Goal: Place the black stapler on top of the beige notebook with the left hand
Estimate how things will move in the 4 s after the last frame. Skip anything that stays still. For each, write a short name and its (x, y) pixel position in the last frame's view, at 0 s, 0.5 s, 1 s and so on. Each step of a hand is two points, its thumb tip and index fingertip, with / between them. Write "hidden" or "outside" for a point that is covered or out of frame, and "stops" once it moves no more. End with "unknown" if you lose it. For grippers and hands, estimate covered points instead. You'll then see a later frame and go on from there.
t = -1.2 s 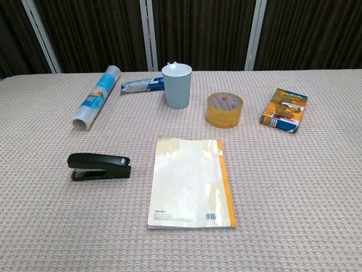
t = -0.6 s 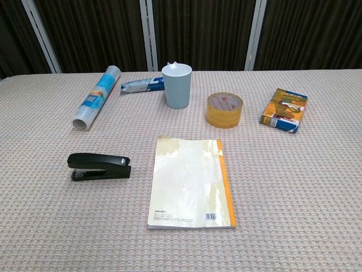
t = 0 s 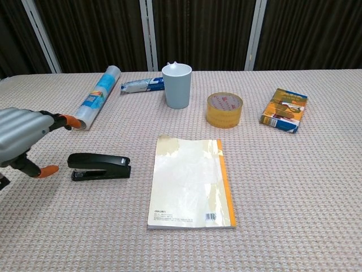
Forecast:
black stapler: (100, 167) (100, 166) (102, 166) (115, 159) (155, 157) (192, 164) (205, 166) (199, 170) (201, 180)
left robot hand: (57, 168)/(80, 125) (95, 173)/(114, 141) (106, 168)/(116, 152) (120, 159)/(129, 142) (161, 158)/(169, 141) (198, 165)/(205, 150) (209, 167)/(218, 152) (198, 170)/(211, 152) (186, 170)/(214, 123)

